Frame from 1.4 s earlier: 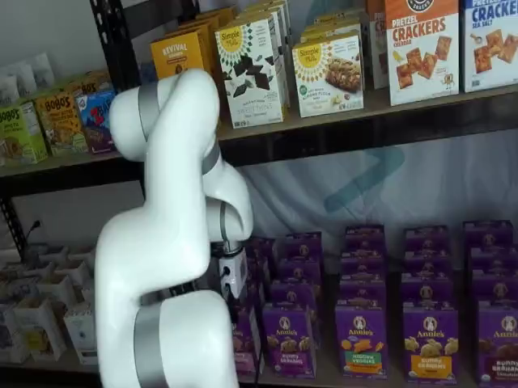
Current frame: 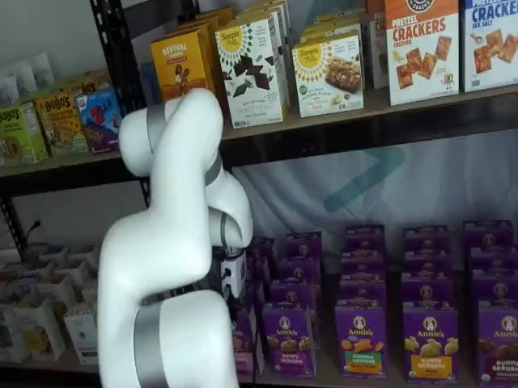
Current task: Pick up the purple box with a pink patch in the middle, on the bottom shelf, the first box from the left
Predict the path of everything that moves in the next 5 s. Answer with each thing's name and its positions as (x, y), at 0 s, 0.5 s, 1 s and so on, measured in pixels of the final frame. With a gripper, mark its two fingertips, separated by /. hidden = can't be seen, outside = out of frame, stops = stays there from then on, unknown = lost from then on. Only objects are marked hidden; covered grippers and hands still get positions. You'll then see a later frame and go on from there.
gripper: (233, 317)/(242, 294) (236, 323)/(245, 300) (238, 331)/(246, 308) (238, 336)/(246, 314) (240, 336)/(246, 320) (239, 337)/(245, 321) (240, 336)/(244, 325) (240, 336)/(243, 328) (242, 334)/(244, 326) (238, 335)/(241, 327) (234, 329)/(237, 320)

